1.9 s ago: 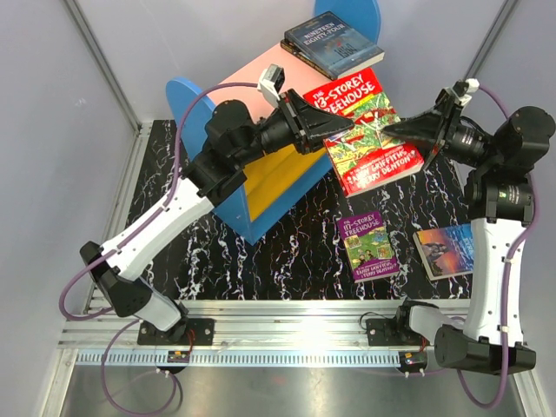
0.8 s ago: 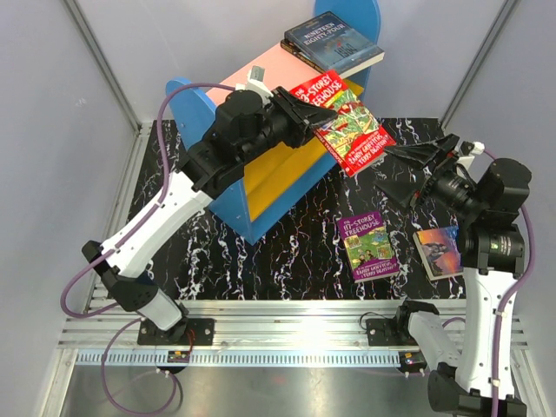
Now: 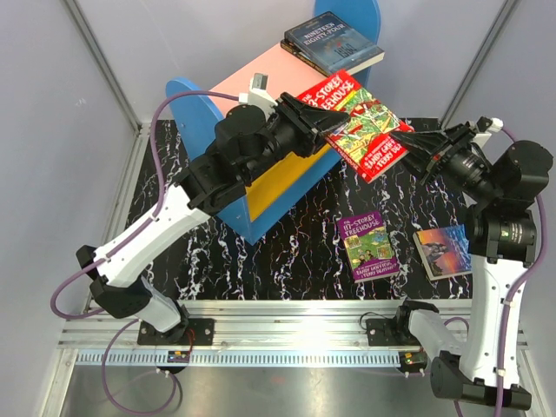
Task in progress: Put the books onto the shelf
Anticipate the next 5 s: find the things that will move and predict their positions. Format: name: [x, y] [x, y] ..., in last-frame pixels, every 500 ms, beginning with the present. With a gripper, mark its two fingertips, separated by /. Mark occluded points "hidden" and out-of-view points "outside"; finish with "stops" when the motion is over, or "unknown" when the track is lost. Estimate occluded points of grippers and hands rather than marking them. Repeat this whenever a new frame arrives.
red Treehouse book: [354, 126] [362, 65] [355, 55] [348, 46] [343, 42] [342, 45] [344, 46] [345, 46] [345, 46] [343, 44] [340, 40]
robot's left gripper: [344, 122]/[348, 116] [300, 144]/[317, 122] [281, 170]/[298, 153] [281, 172]/[299, 155] [280, 173]/[299, 156] [280, 172]/[299, 156] [291, 178]/[311, 161] [294, 179]/[313, 163] [294, 179]/[313, 163] [295, 177]/[315, 160] [299, 173]/[319, 155]
robot's right gripper: [392, 134]/[389, 140] [402, 65]/[400, 72] [396, 32]/[394, 39] [376, 42]/[376, 49] [363, 29]/[361, 56] [381, 25]/[377, 61] [380, 72]/[382, 99] [384, 83]/[384, 83] [374, 72]/[374, 72] [370, 65]/[370, 65] [366, 64]/[366, 64]

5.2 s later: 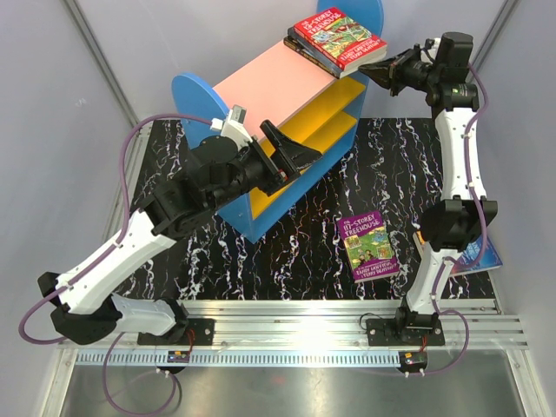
robot's left gripper: [299, 171]/[320, 153] [297, 171]/[318, 152] [308, 180]/[336, 171] [323, 221]/[357, 226] [325, 265]/[355, 275] [330, 272]/[358, 278] [342, 278]/[368, 282] [346, 279]/[371, 283] [338, 281]/[363, 286] [333, 281]/[358, 286] [331, 278]/[355, 284]
robot's right gripper: [360, 69]/[360, 69] [361, 71]/[361, 73] [386, 140]/[396, 169] [374, 210]/[388, 238] [378, 227]/[398, 251] [377, 230]/[397, 252] [371, 238]/[387, 259] [377, 222]/[395, 244] [373, 228]/[390, 249] [372, 227]/[387, 249] [372, 217]/[386, 240]

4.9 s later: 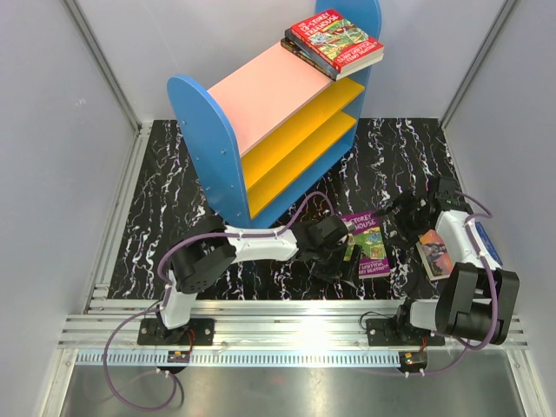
purple Treehouse book: [361, 245] [360, 245] [358, 246] [356, 246] [354, 245] [354, 249] [353, 253] [358, 251] [362, 249] [365, 245] [362, 254]
robot's left gripper: [332, 280]/[357, 286] [317, 248]/[342, 253] [328, 246]/[341, 249] [332, 247]/[343, 249] [331, 247]/[342, 248] [332, 247]/[343, 249] [330, 248]/[345, 250] [331, 251]/[354, 252] [338, 254]/[357, 250] [346, 258]/[359, 247] [348, 267]/[351, 261]
robot's right gripper: [372, 216]/[386, 240] [371, 224]/[385, 247] [371, 219]/[383, 242] [368, 226]/[377, 247] [369, 226]/[374, 240] [364, 240]/[368, 254] [365, 251]/[366, 253] [370, 246]/[370, 246] [369, 238]/[369, 238] [366, 233]/[366, 233] [361, 247]/[361, 247]

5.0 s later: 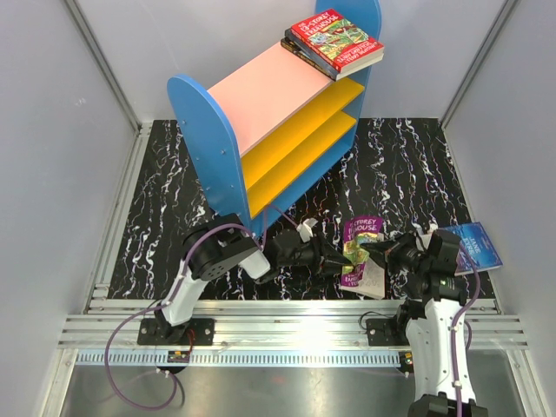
purple Treehouse book: [362, 255] [376, 255] [386, 253] [415, 214] [405, 144] [400, 124] [404, 127] [406, 126] [411, 127] [415, 127] [405, 116]
robot's left gripper: [348, 267]/[351, 261] [352, 266]/[356, 262] [364, 257]/[369, 254] [397, 212]/[403, 209] [382, 144]/[386, 139] [378, 135]/[382, 130] [380, 139]/[384, 133] [384, 138]/[387, 132] [389, 142]/[392, 135] [389, 143]/[392, 137] [382, 135]/[387, 129]
robot's right gripper: [361, 247]/[361, 247] [363, 259]/[376, 284] [390, 212]/[409, 239] [403, 162]/[418, 192] [411, 116]/[405, 148] [402, 144]/[400, 179] [399, 159]/[399, 192] [407, 142]/[406, 173] [408, 148]/[404, 179] [416, 138]/[416, 147] [408, 125]/[408, 133]

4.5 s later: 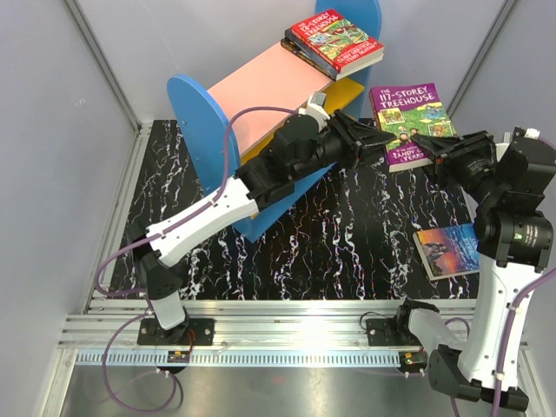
purple Treehouse book: [414, 126] [404, 115] [395, 102] [394, 68] [394, 31] [377, 22] [364, 25] [360, 33] [356, 41] [358, 45] [360, 46]
robot's left gripper: [389, 142]/[392, 136] [382, 135]/[386, 129] [380, 125]/[385, 119] [374, 146]/[403, 131] [324, 151]/[354, 143] [330, 152]/[362, 145] [318, 146]/[349, 138] [311, 145]/[339, 135] [309, 148]/[336, 136] [315, 151]/[339, 139] [317, 154]/[340, 141]
robot's right gripper: [417, 137]/[416, 146] [407, 125]/[407, 133] [404, 111]/[405, 119] [407, 66]/[407, 75] [402, 35]/[401, 43] [393, 21]/[391, 29] [371, 37]/[369, 52] [361, 32]/[359, 66] [358, 43]/[357, 78] [359, 52]/[360, 85] [358, 56]/[359, 90]

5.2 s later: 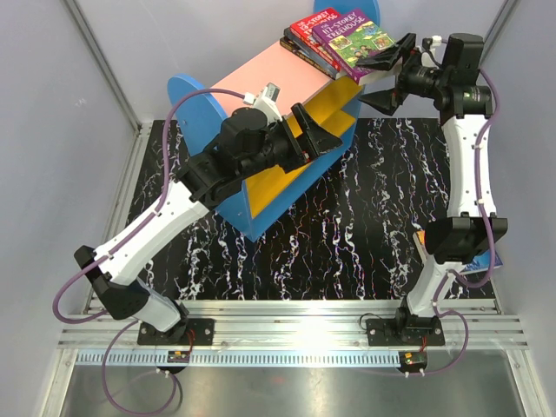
purple Treehouse book: [360, 46] [360, 46] [360, 46] [360, 46] [353, 40] [345, 33] [340, 28] stops
robot's left gripper: [317, 154]/[340, 141] [318, 154]/[340, 142] [320, 156]/[342, 144] [320, 157]/[342, 145] [319, 157]/[341, 145] [316, 156]/[338, 144] [313, 154]/[334, 142] [314, 155]/[337, 144] [371, 193]/[401, 197] [381, 226]/[406, 234] [377, 224]/[400, 226]
robot's right gripper: [357, 64]/[359, 97] [376, 93]/[376, 99] [387, 86]/[387, 86] [388, 71]/[388, 71] [373, 62]/[373, 62] [370, 49]/[370, 50] [365, 46]/[364, 51] [428, 37]/[427, 71] [431, 176]/[446, 209] [435, 241]/[445, 274] [438, 274]/[442, 304]

